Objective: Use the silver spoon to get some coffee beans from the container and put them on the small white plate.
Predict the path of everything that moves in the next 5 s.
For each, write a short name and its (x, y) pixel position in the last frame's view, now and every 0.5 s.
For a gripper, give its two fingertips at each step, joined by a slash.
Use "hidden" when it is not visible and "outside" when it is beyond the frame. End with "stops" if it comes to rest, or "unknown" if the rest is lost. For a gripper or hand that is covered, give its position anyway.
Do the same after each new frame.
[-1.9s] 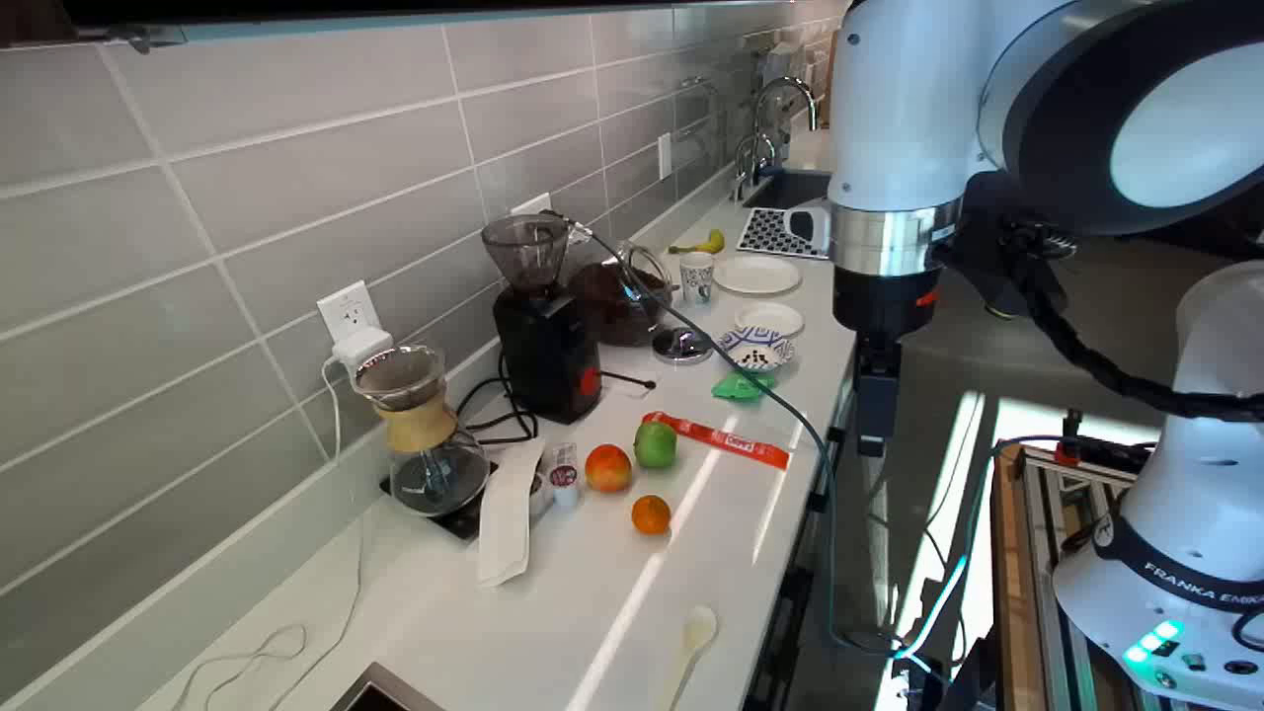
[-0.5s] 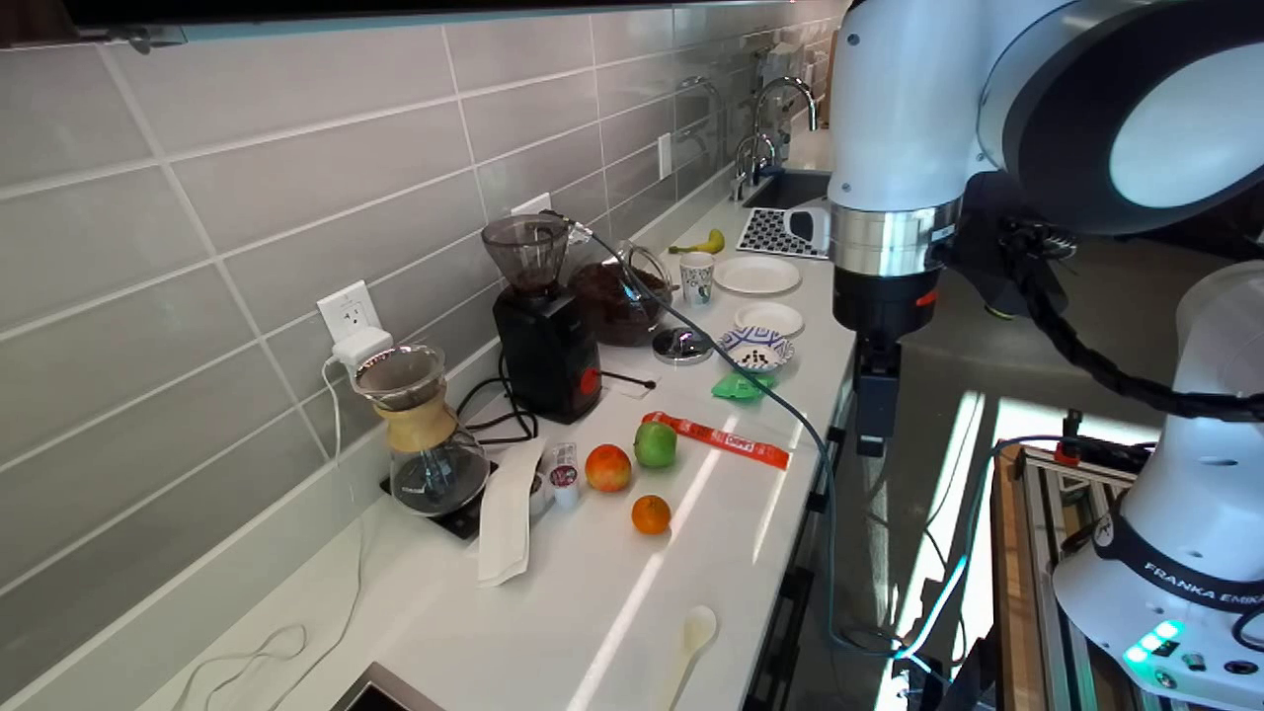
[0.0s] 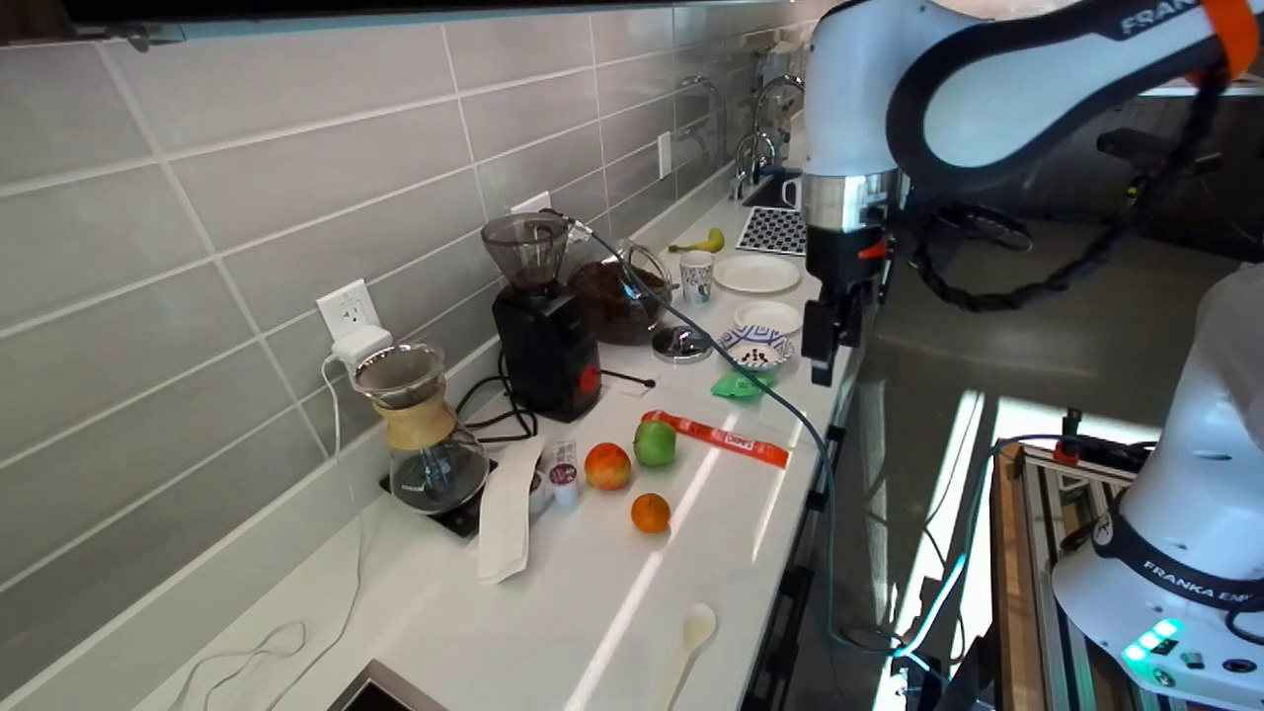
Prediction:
gripper: (848, 347)/(824, 384) (792, 296)/(759, 316) (789, 294)/(756, 314) (787, 290)/(754, 311) (757, 249)/(727, 274) (736, 233)/(716, 266) (718, 239)/(706, 276) (704, 250)/(696, 290) (696, 258)/(685, 298) (686, 259)/(676, 299) (677, 263)/(670, 297)

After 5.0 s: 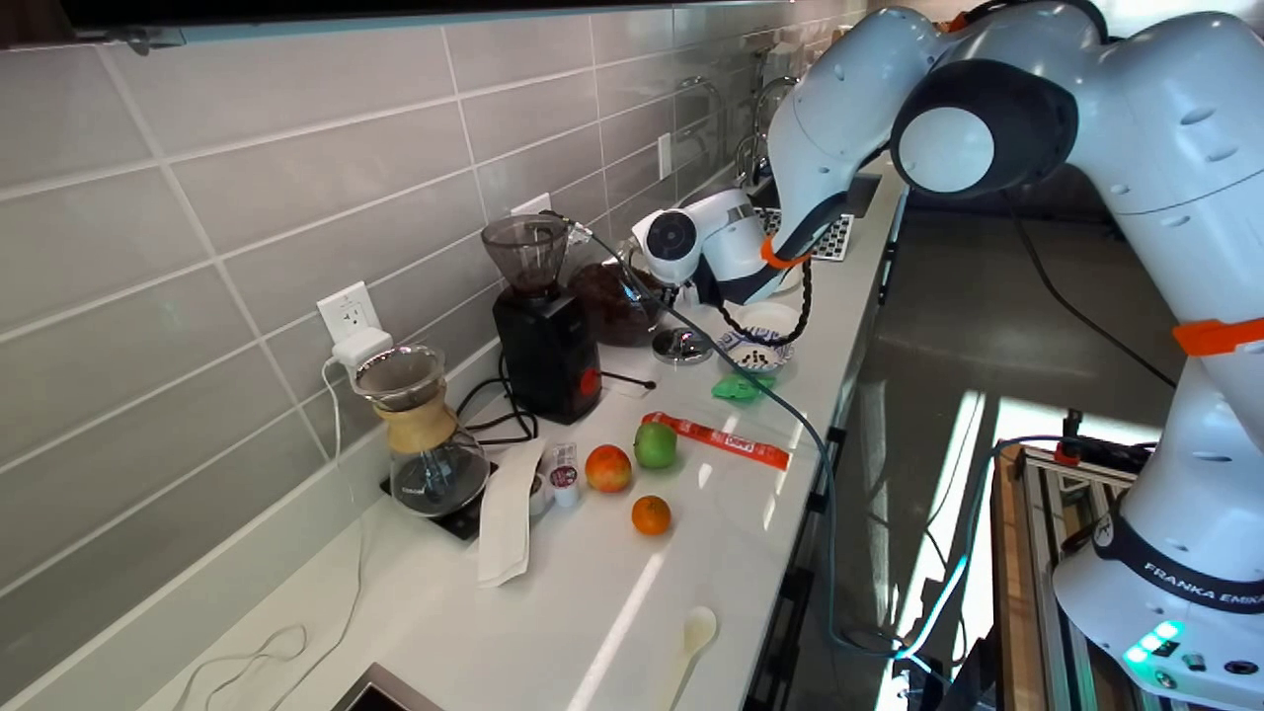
gripper: (677, 263)/(670, 297) (674, 272)/(668, 303) (671, 271)/(666, 300) (671, 273)/(668, 299) (674, 269)/(672, 297) (674, 283)/(674, 294) (676, 286)/(676, 288) (676, 277)/(676, 279) (679, 276)/(679, 277) (683, 289)/(682, 290) (681, 297)/(681, 298)

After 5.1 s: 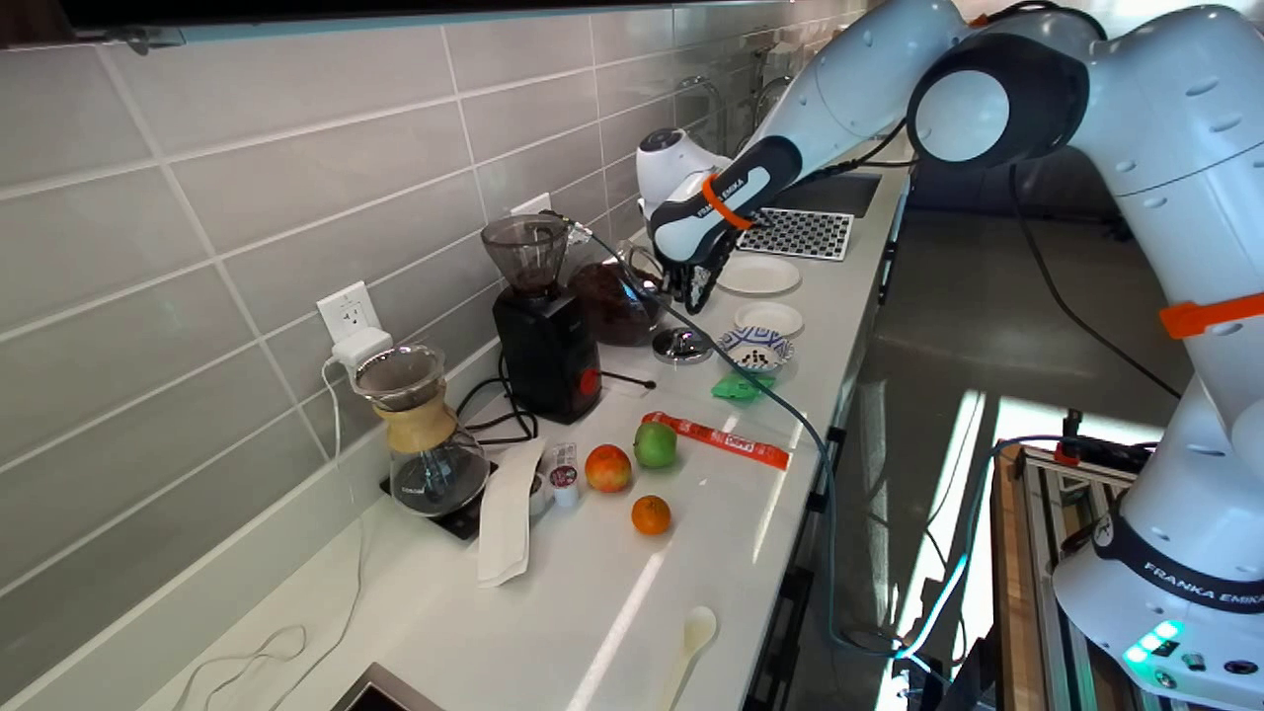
gripper: (682, 298)/(681, 299) (679, 299)/(678, 300) (675, 298)/(675, 299) (676, 297)/(675, 298) (678, 293)/(678, 294) (679, 289)/(679, 290) (682, 283)/(682, 285) (682, 282)/(682, 283) (681, 282)/(681, 284) (673, 273)/(673, 275) (678, 260)/(678, 262)

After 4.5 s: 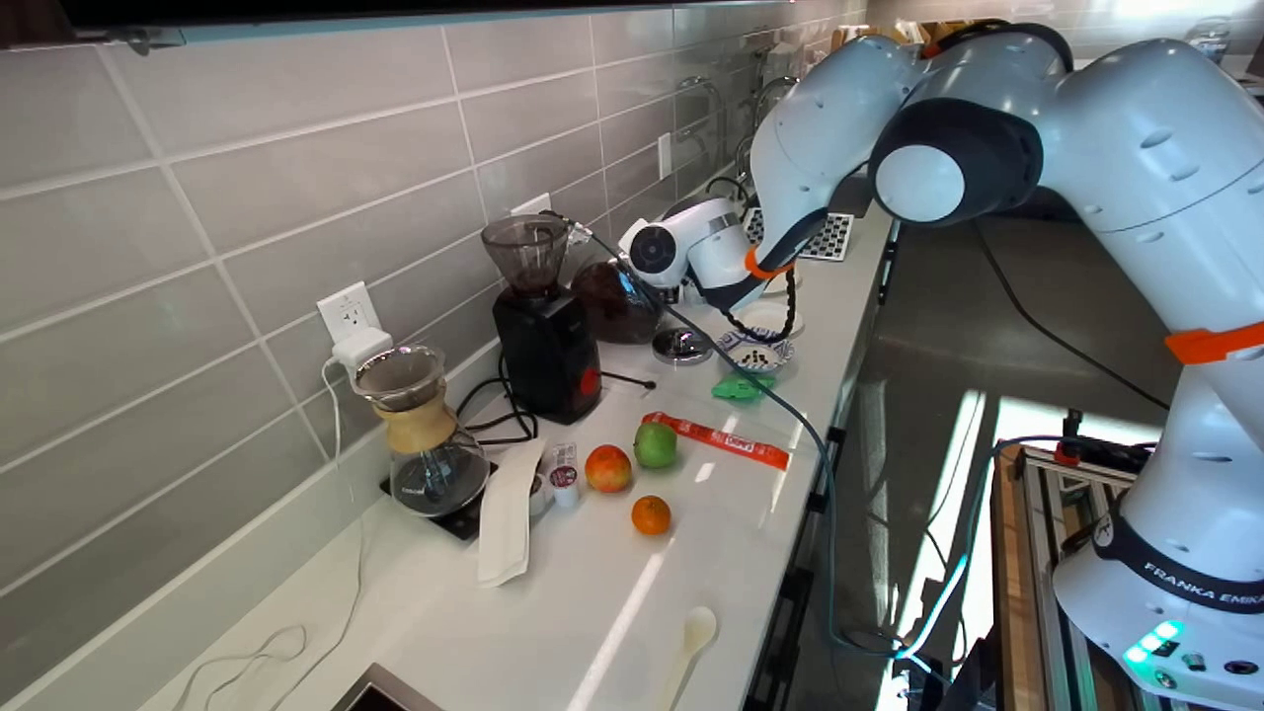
silver spoon: (650, 284) hidden hidden hidden hidden hidden hidden (796, 278) (794, 287) stops
spoonful of coffee beans: (632, 288) hidden hidden hidden hidden hidden hidden (784, 278) (781, 287) (780, 292) (779, 297)
gripper: (674, 274)/(674, 275) (677, 262)/(677, 263) (702, 261)/(702, 263) (728, 259)/(728, 260) (777, 251)/(777, 252) (817, 266)/(816, 268) (831, 274)/(831, 276) (824, 288)/(823, 289) (819, 299)/(818, 301) stops

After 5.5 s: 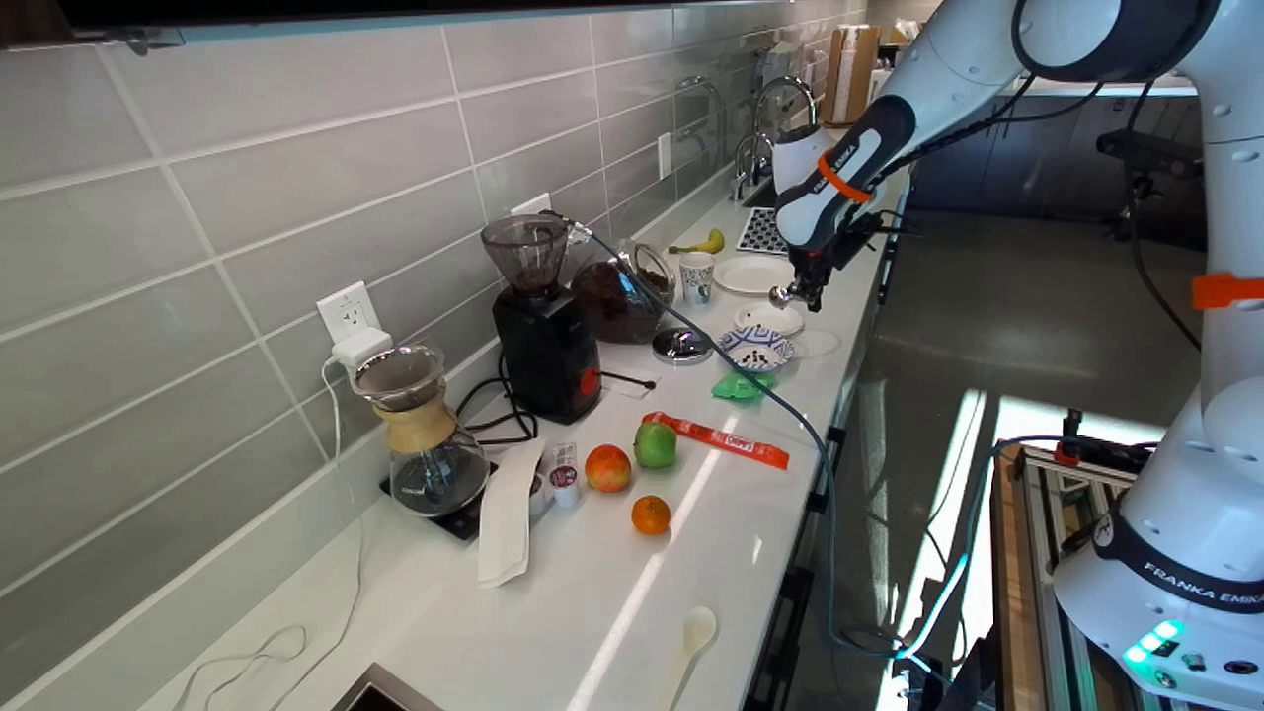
silver spoon: (796, 294) (788, 294) (784, 293) (781, 290) (783, 289) (776, 283) (754, 269) (735, 251) (717, 249) (715, 253) (695, 257)
gripper: (816, 308)/(815, 309) (805, 309)/(804, 310) (801, 310)/(800, 311) (794, 310)/(793, 311) (795, 310)/(794, 310) (789, 302)/(788, 302) (769, 284)/(768, 285) (751, 259)/(751, 260) (733, 255)/(733, 257) (732, 252)/(732, 253) (709, 248)/(710, 249)

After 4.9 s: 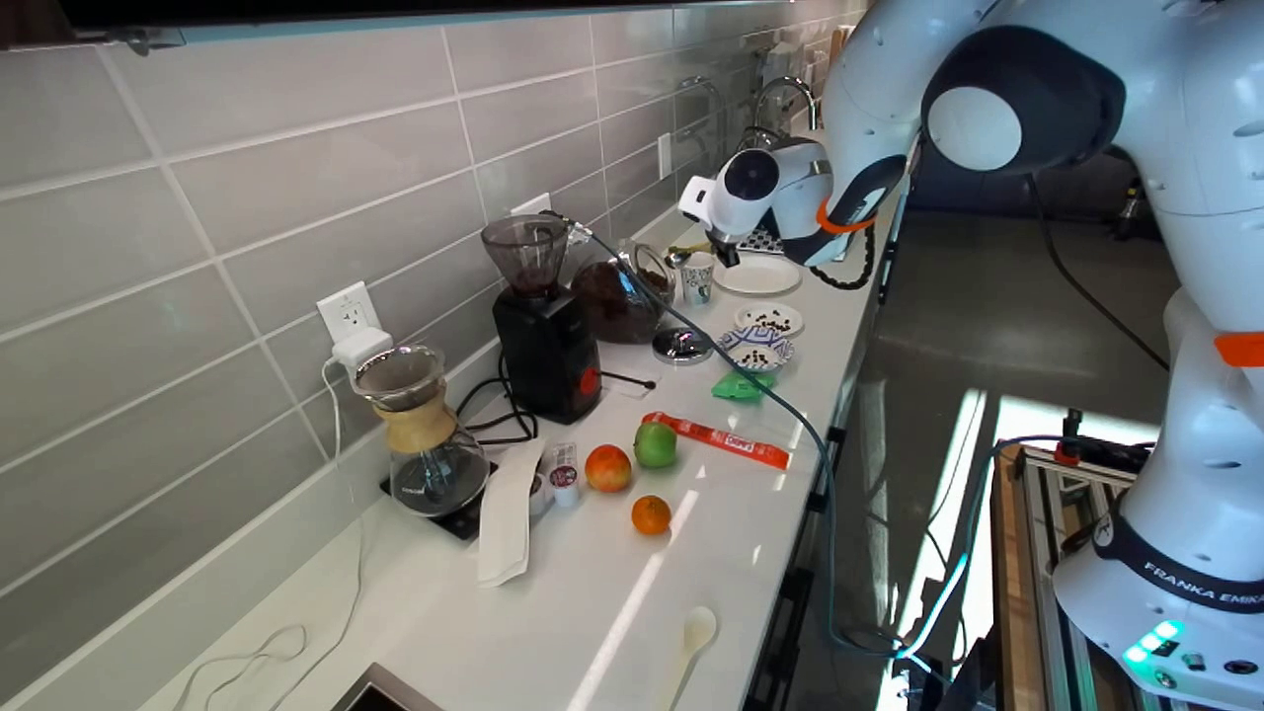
silver spoon: (699, 255) (683, 263) (671, 271) (663, 279) (657, 284) stops
gripper: (714, 247)/(715, 248) (693, 251)/(694, 252) (683, 261)/(684, 262) (678, 268)/(679, 269) (677, 270)/(678, 272) (676, 270)/(679, 278) (669, 264)/(682, 294) (701, 261)/(714, 300) (742, 251)/(745, 292) (741, 226)/(733, 265) (736, 222)/(720, 254)

